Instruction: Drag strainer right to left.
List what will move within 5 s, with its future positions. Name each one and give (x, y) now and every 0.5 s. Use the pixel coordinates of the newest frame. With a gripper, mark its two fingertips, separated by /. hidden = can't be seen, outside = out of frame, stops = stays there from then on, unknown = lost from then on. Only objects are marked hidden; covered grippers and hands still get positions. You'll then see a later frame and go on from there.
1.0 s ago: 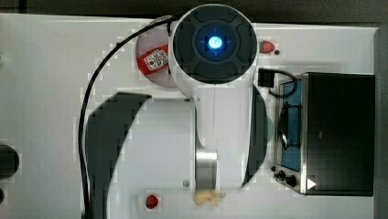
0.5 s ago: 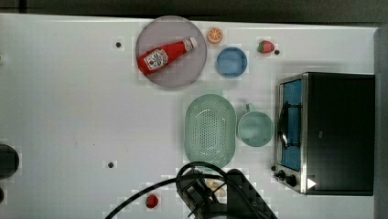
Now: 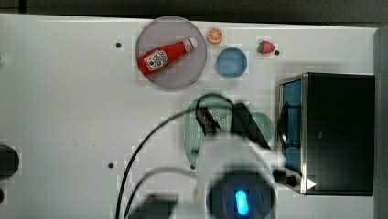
green oval strainer: (210, 131) (210, 131) (210, 132) (210, 131) (196, 130) (177, 134) (152, 136) (124, 136) (113, 132) (96, 131) (80, 136)
gripper: (226, 153)/(206, 120) (211, 155)/(206, 129) (204, 148)/(201, 123) (196, 146)/(195, 121) (178, 145)/(175, 121) (159, 149)/(160, 125) (129, 151)/(129, 126) (114, 151)/(115, 127) (99, 142)/(100, 117) (76, 145)/(76, 120) (65, 149)/(64, 124)

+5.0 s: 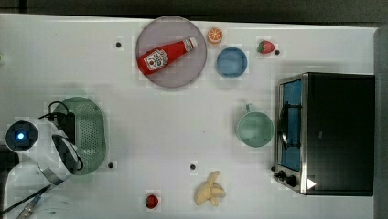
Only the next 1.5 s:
gripper: (65, 149)/(64, 124) (80, 155)/(80, 131) (90, 126)/(81, 96) (205, 115)/(186, 76)

